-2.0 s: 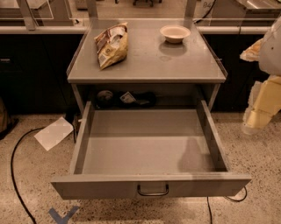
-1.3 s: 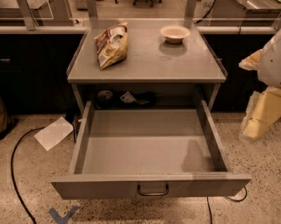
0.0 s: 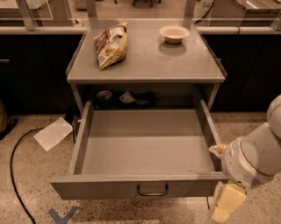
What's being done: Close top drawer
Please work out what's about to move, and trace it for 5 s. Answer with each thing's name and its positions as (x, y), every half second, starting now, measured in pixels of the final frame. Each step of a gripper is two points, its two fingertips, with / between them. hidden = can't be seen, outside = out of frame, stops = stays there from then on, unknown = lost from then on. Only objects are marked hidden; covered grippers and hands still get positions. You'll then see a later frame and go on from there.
grey drawer with metal handle: (148, 143) (148, 143) (148, 143) (148, 143) (148, 143) (148, 141) (148, 137) (147, 133) (147, 129) (147, 125) (146, 123)
white robot gripper with yellow fingers: (209, 150)/(215, 219) (207, 162)/(209, 209) (203, 177)/(203, 189) (195, 186)/(196, 195) (187, 194)/(188, 202) (180, 195)/(180, 200) (173, 179)/(173, 184) (172, 176)/(171, 180) (172, 170)/(172, 174) (172, 164)/(172, 168) (170, 158)/(170, 161)

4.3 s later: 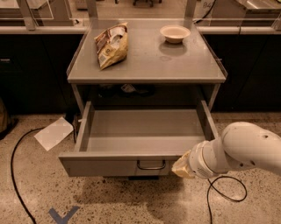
grey drawer with metal handle: (147, 126) (146, 124) (146, 121) (146, 119) (146, 112) (146, 112) (146, 109) (145, 104) (145, 102) (145, 100) (145, 97)
white robot gripper with yellow fingers: (173, 166)/(173, 170) (171, 160)/(171, 163) (169, 153)/(169, 157) (167, 149)/(167, 152) (169, 142)/(168, 145) (167, 142)/(166, 145) (166, 137)/(165, 140) (165, 131)/(164, 134) (164, 129)/(164, 132) (162, 123)/(161, 126) (161, 118)/(161, 121)

